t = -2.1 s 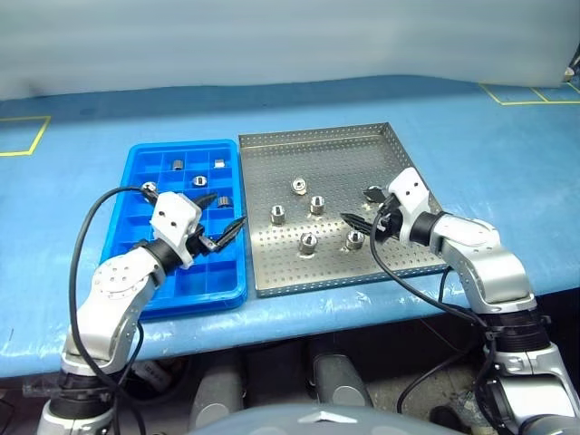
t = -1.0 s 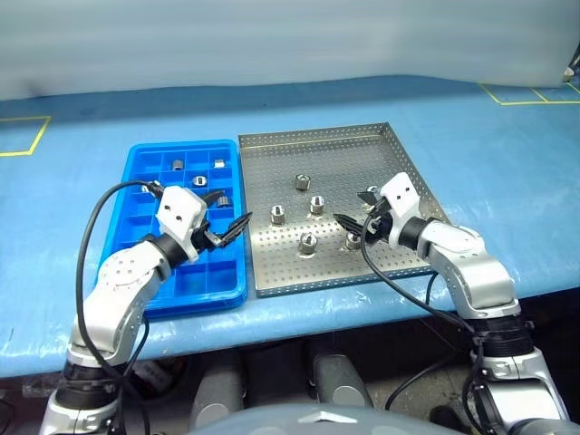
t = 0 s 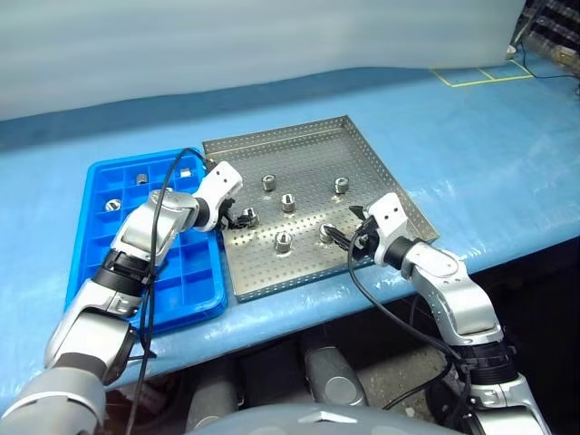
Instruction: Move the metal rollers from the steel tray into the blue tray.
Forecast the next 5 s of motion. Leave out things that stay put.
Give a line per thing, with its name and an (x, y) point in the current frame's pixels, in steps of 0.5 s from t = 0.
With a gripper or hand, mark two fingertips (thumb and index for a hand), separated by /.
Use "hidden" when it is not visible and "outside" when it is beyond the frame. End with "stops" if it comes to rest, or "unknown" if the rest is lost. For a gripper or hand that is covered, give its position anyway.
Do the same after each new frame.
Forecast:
metal roller: (250, 217) (241, 221) (241, 221) (198, 207) (132, 205) (130, 222) hidden hidden (86, 269) (89, 267) (91, 265)
metal roller: (283, 242) (275, 242) (273, 243) (278, 244) (293, 244) (306, 245) (305, 244) (294, 243) (286, 243) (282, 232) (262, 182)
metal roller: (288, 203) (279, 203) (277, 204) (283, 204) (300, 205) (315, 206) (318, 206) hidden hidden hidden (275, 203)
metal roller: (327, 234) (318, 232) (317, 232) (323, 234) (332, 235) hidden (347, 240) (327, 235) (311, 231) stops
metal roller: (269, 182) (259, 187) (256, 187) (263, 187) (281, 186) (297, 186) (291, 187) (267, 187) (249, 187) stops
left gripper: (237, 199)/(255, 217) (233, 210)/(249, 228) (238, 212)/(253, 228) (195, 200)/(210, 210) (123, 201)/(144, 204) (129, 203)/(155, 204) (166, 188)/(195, 190) (224, 210)/(248, 220) (270, 229)/(290, 245) (265, 234)/(288, 249) (253, 236)/(274, 249)
right gripper: (324, 227)/(349, 207) (323, 219)/(349, 200) (313, 217)/(339, 196) (296, 225)/(319, 202) (288, 224)/(311, 201) (298, 215)/(323, 192) (313, 213)/(341, 191) (334, 221)/(363, 200) (349, 227)/(380, 206) (345, 225)/(375, 204) (339, 224)/(368, 203)
human hand on the left: outside outside outside outside outside outside (465, 301)/(464, 290) (362, 266)/(359, 257) (282, 238)/(276, 232) (285, 230)/(277, 223) (258, 182)/(251, 176)

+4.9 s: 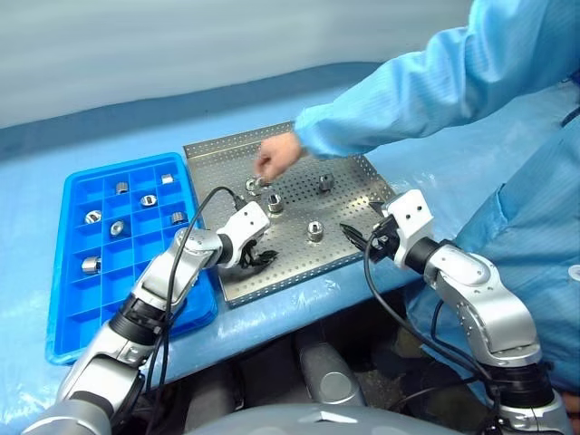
metal roller: (92, 265) (91, 265) hidden hidden hidden hidden hidden hidden hidden (149, 227) (150, 227)
metal roller: (262, 182) hidden hidden (223, 216) (210, 219) (199, 220) (191, 218) (212, 188) (176, 222) (122, 270) (133, 288)
metal roller: (275, 203) (275, 203) (275, 203) (276, 202) (264, 203) (259, 203) (256, 203) (259, 203) (275, 202) (324, 207) (326, 208)
metal roller: (314, 231) (314, 231) (315, 231) (316, 230) (305, 229) (301, 228) (298, 228) (301, 228) hidden (361, 242) (364, 244)
metal roller: (253, 187) (253, 187) (254, 186) (255, 186) (242, 187) (237, 188) (234, 188) (237, 188) (254, 187) (304, 188) (308, 188)
left gripper: (256, 240)/(277, 253) (242, 218)/(260, 235) (231, 204)/(246, 224) (220, 190)/(231, 212) (206, 190)/(216, 212) (196, 205)/(204, 224) (193, 208)/(200, 226) (216, 180)/(224, 193) (171, 213)/(186, 228) (118, 260)/(139, 273) (126, 259)/(159, 279)
right gripper: (340, 224)/(369, 203) (336, 224)/(364, 202) (323, 227)/(350, 205) (310, 230)/(336, 209) (302, 235)/(328, 211) (301, 230)/(328, 208) (299, 228)/(326, 207) (282, 245)/(305, 218) (264, 263)/(281, 227) stops
human hand on the left: (264, 180)/(256, 174) (237, 188)/(229, 186) (344, 203)/(333, 196) (452, 218)/(437, 206) (457, 211)/(441, 199) (451, 208)/(435, 195) (447, 205)/(431, 193) (451, 207)/(435, 195) (471, 217)/(455, 206) (255, 169)/(250, 162) (150, 227)/(141, 220)
human hand on the right: (575, 395)/(563, 397) (573, 391)/(561, 396) (571, 388)/(558, 391) (569, 384)/(555, 385) (567, 356)/(554, 358) (571, 345)/(558, 350) (562, 344)/(548, 347) (569, 364)/(555, 366) (574, 397)/(560, 395) outside outside

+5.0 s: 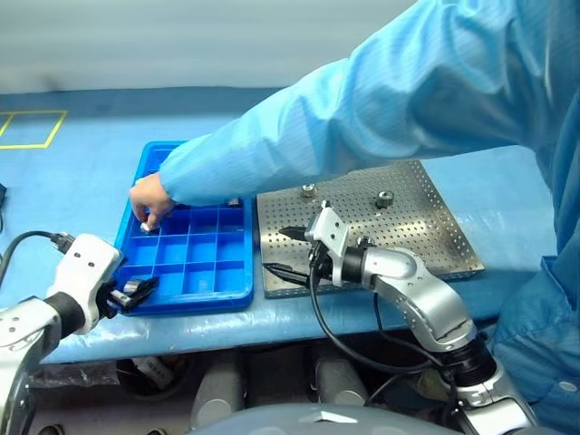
metal roller: (150, 227) (353, 175) (391, 234) (351, 217) (334, 211) (335, 211) hidden hidden (385, 230) stops
metal roller: (133, 288) (140, 288) hidden (87, 335) (72, 354) (72, 354) hidden hidden (114, 306) stops
metal roller: (326, 208) (327, 208) (311, 206) (275, 204) (263, 209) (256, 211) (208, 203) (158, 226) (126, 239) (123, 242) (121, 244)
metal roller: (364, 244) (365, 244) hidden (315, 231) (298, 228) (300, 229) (305, 230) hidden hidden hidden (340, 237)
metal roller: (308, 188) (309, 188) (300, 187) hidden (232, 189) (235, 189) (247, 188) (270, 187) (283, 187) stops
left gripper: (126, 259)/(159, 279) (177, 221)/(205, 243) (247, 193)/(270, 210) (270, 199)/(285, 215) (265, 200)/(282, 215) (255, 202)/(270, 216) (205, 196)/(224, 208) (153, 218)/(172, 227) (132, 229)/(151, 238) (188, 221)/(209, 237) (245, 213)/(266, 236)
right gripper: (263, 265)/(278, 230) (276, 254)/(295, 224) (289, 250)/(310, 222) (291, 256)/(316, 230) (291, 253)/(316, 227) (285, 248)/(310, 223) (275, 238)/(300, 212) (270, 236)/(294, 210) (273, 233)/(296, 210) (290, 232)/(315, 213) (308, 230)/(333, 215)
human hand on the left: (150, 227)/(141, 220) (356, 171)/(348, 168) (409, 231)/(405, 226) (471, 251)/(467, 248) (532, 335)/(522, 332) (545, 325)/(537, 328) (517, 305)/(511, 311) outside outside outside outside

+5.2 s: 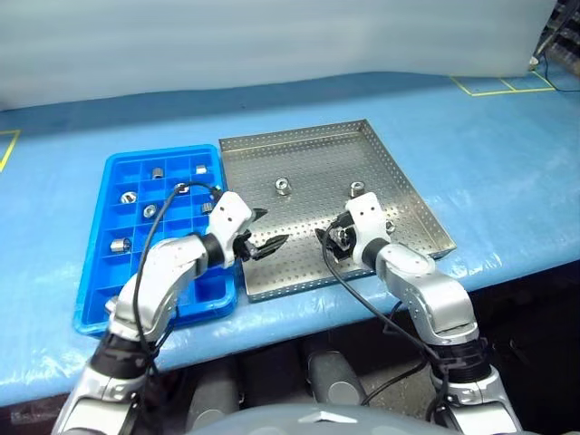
metal roller: (385, 227) hidden (370, 223) (373, 224) (380, 228) (400, 238) (414, 247) (420, 252) (424, 256) (424, 256) hidden
metal roller: (114, 306) (106, 316) (101, 322) hidden hidden hidden (140, 285) (145, 281) (148, 278) (149, 277) hidden
metal roller: (121, 246) (109, 254) (102, 258) (106, 255) hidden hidden (151, 228) (157, 225) (161, 223) (158, 223) (144, 230)
metal roller: (340, 237) (333, 233) (328, 236) (307, 225) (275, 213) (227, 227) (196, 238) (194, 241) (199, 241) (204, 249) (195, 254)
metal roller: (283, 186) (272, 187) (267, 187) (270, 187) (278, 187) (298, 188) (312, 190) (318, 192) (322, 193) (321, 193) (307, 191)
left gripper: (267, 210)/(289, 236) (267, 208)/(289, 231) (256, 208)/(278, 227) (215, 202)/(243, 219) (157, 201)/(193, 212) (113, 225)/(152, 230) (88, 246)/(128, 248) (88, 260)/(130, 261) (90, 264)/(132, 264) (111, 250)/(151, 253) (172, 207)/(208, 215)
right gripper: (315, 229)/(341, 217) (313, 230)/(338, 216) (309, 239)/(331, 221) (288, 229)/(308, 213) (256, 219)/(272, 203) (210, 234)/(224, 217) (181, 248)/(194, 229) (180, 252)/(192, 231) (179, 248)/(191, 225) (185, 241)/(198, 212) (245, 222)/(266, 198)

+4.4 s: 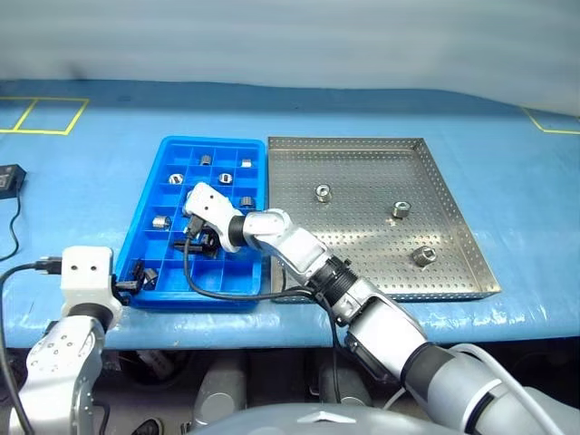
metal roller: (424, 256) hidden hidden (339, 217) (314, 211) (323, 212) stops
metal roller: (149, 277) hidden hidden (73, 354) (53, 384) (61, 374) (64, 370) (64, 369) (66, 366) (68, 363) (69, 362)
metal roller: (161, 222) (147, 229) (123, 244) (66, 287) (39, 314) (49, 305) (54, 301) (54, 300) (57, 299) stops
metal roller: (206, 248) (197, 253) (179, 262) (132, 291) (110, 310) (118, 304) (123, 300) (123, 299) (125, 298) stops
metal roller: (324, 193) (309, 191) (298, 189) hidden hidden hidden hidden hidden (232, 192) (234, 189) (236, 188)
left gripper: (99, 259)/(140, 260) (160, 215)/(196, 223) (217, 179)/(248, 191) (242, 173)/(269, 183) (222, 177)/(248, 185) (217, 187)/(242, 196) (216, 191)/(241, 200) (216, 190)/(242, 199) (218, 189)/(243, 198) (224, 188)/(248, 196) (225, 185)/(249, 190)
right gripper: (173, 245)/(185, 215) (233, 226)/(252, 201) (287, 214)/(314, 195) (314, 226)/(344, 213) (319, 221)/(350, 209) (309, 218)/(339, 206) (305, 217)/(335, 204) (306, 214)/(336, 202) (306, 214)/(336, 201) (307, 217)/(337, 204) (304, 219)/(334, 206)

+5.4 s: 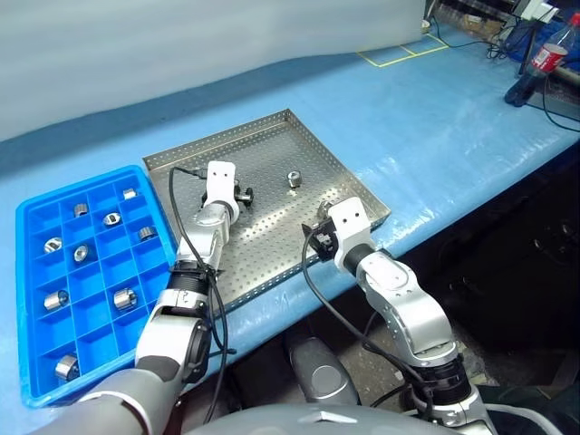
metal roller: (325, 210) (326, 210) (327, 210) (336, 212) (367, 222) (389, 231) (398, 236) (398, 236) hidden hidden (292, 198)
metal roller: (67, 367) (67, 366) (68, 366) (74, 354) hidden (120, 306) hidden (130, 296) (123, 303) (88, 351) (53, 399)
metal roller: (56, 300) (57, 299) (57, 298) (67, 288) hidden hidden hidden hidden (128, 242) (81, 287) (34, 332)
metal roller: (125, 298) (125, 298) (126, 297) hidden (162, 271) (183, 259) (191, 255) (191, 255) hidden hidden (92, 335)
metal roller: (234, 188) (235, 187) (237, 183) (229, 178) (181, 205) (157, 225) (163, 242) (163, 265) hidden hidden (65, 359)
left gripper: (226, 183)/(250, 188) (227, 182)/(249, 187) (228, 182)/(248, 186) (218, 179)/(241, 183) (170, 206)/(192, 213) (146, 227)/(169, 233) (151, 244)/(174, 250) (151, 227)/(190, 237) (274, 187)/(303, 207) (285, 186)/(312, 205) (296, 184)/(322, 204)
right gripper: (302, 225)/(330, 209) (297, 227)/(325, 212) (292, 231)/(319, 215) (270, 257)/(287, 234) (255, 259)/(270, 232) (252, 259)/(268, 234) (252, 259)/(268, 235) (258, 249)/(276, 227) (314, 239)/(334, 214) (322, 232)/(346, 209) (330, 225)/(358, 204)

